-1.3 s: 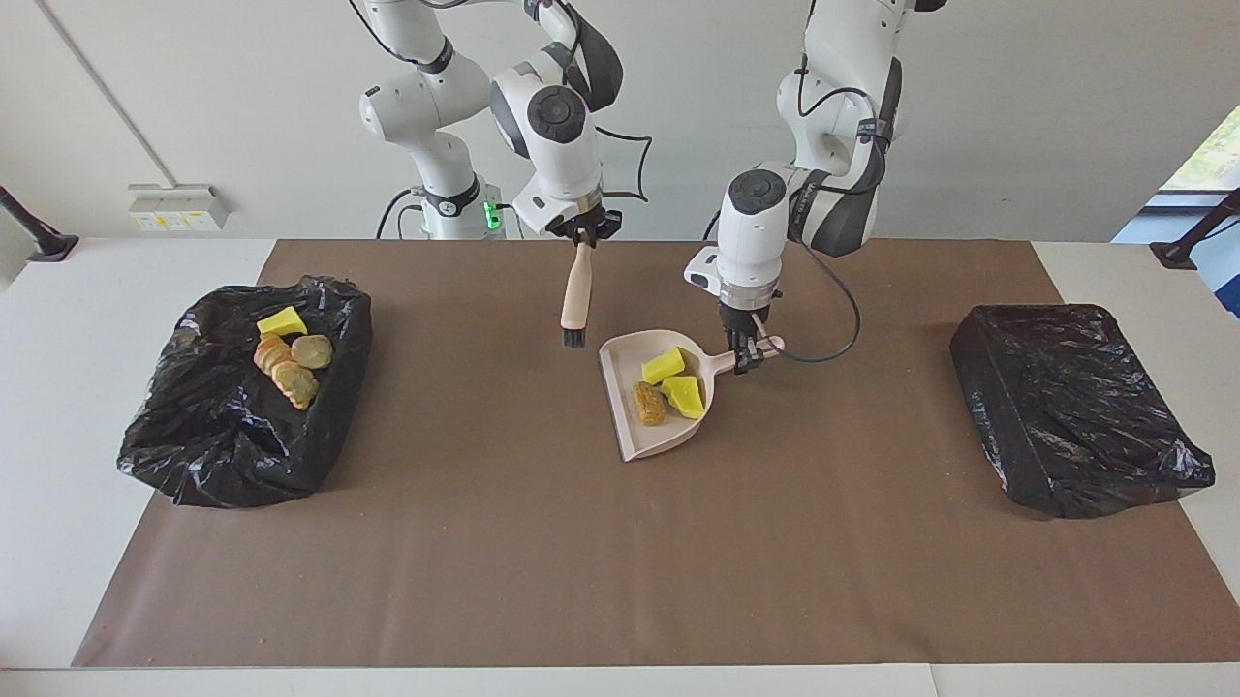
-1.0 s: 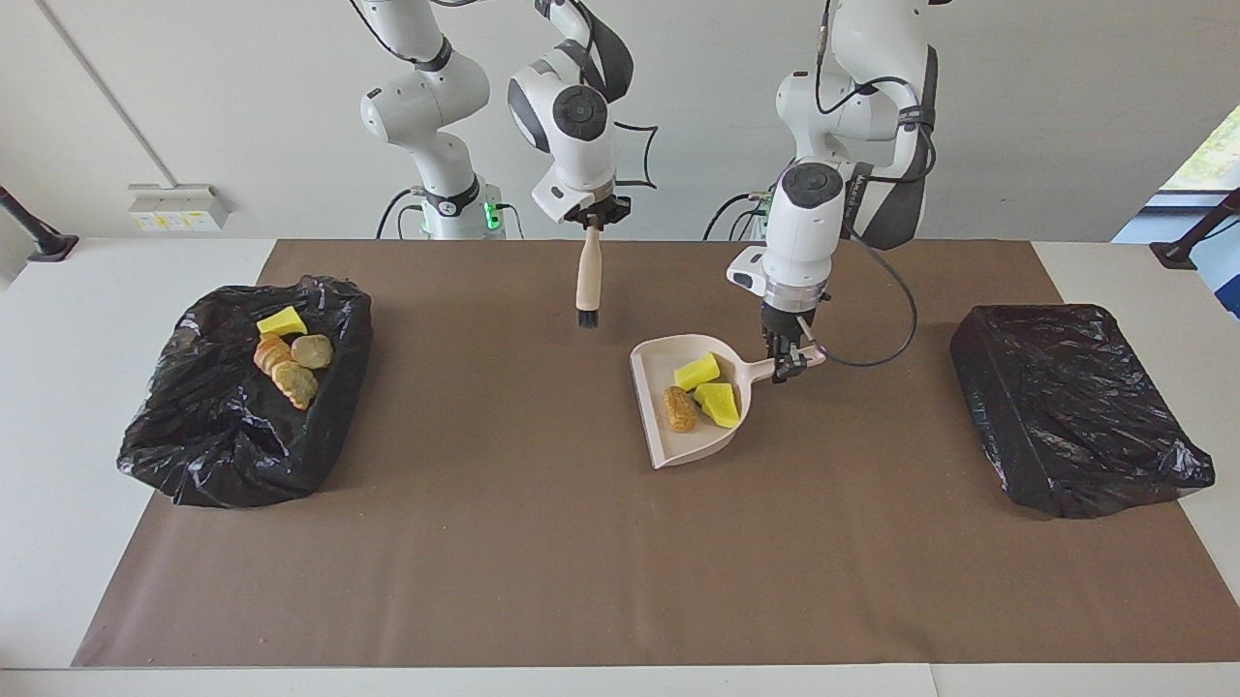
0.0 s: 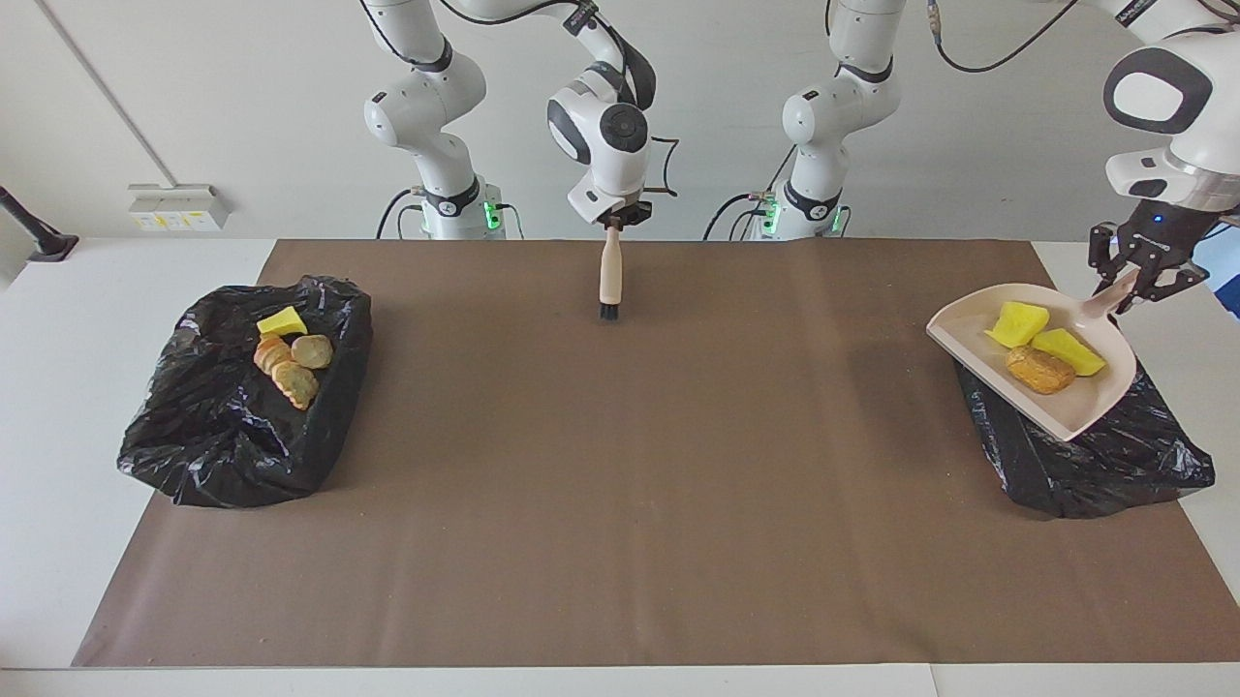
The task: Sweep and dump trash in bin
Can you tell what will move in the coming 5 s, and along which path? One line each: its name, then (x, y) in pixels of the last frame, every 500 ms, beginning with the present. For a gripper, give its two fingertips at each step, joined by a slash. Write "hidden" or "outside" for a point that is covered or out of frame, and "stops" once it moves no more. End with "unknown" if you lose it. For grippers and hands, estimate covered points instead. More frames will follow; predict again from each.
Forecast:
pink dustpan: (1037, 354) (1127, 353) (1156, 344) (1172, 332) (1185, 313) (1189, 295) (1099, 312) (950, 350) (817, 387) (698, 430) (640, 453)
yellow sponge piece: (1017, 323) (1099, 320) (1115, 313) (1105, 310) (1112, 295) (1054, 341) (1046, 345) hidden (1046, 345) stops
yellow sponge piece: (1068, 350) (1156, 344) (1165, 338) (1148, 335) (1162, 317) (1101, 355) stops
golden-brown bread roll: (1038, 370) (1119, 368) (1130, 360) (1083, 390) stops
robot's left gripper: (1101, 298)/(1122, 310) (1207, 279)/(1231, 290) outside outside outside outside (1188, 218)/(1211, 230) (999, 266)/(1021, 276) (841, 305)/(862, 313) (705, 348)/(725, 352) (638, 368)/(657, 371)
robot's right gripper: (608, 227)/(620, 228) (607, 233)/(622, 235) (603, 231)/(643, 233) (578, 239)/(628, 239) (515, 267)/(572, 264) (393, 276)/(454, 278) (296, 280)/(358, 286) (256, 267)/(322, 278) stops

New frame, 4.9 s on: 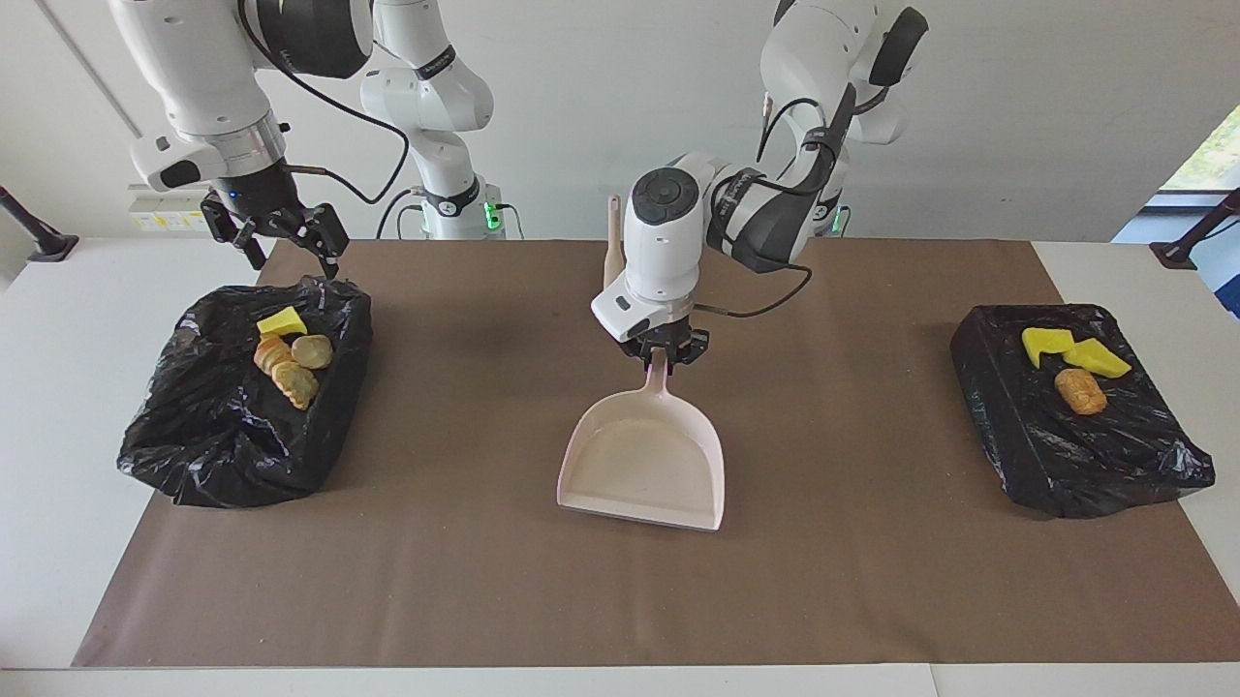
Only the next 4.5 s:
robot's left gripper: (651, 368)/(670, 371) (630, 379)/(649, 381) (626, 394)/(644, 395) (631, 402)/(660, 403) (676, 389)/(738, 390) (836, 301)/(907, 309) (896, 250)/(971, 255) (911, 235)/(986, 243) (927, 236)/(1001, 242) (948, 238)/(1022, 244)
robot's right gripper: (264, 266)/(332, 274) (262, 264)/(329, 272) (249, 248)/(317, 257) (255, 240)/(321, 247) stops

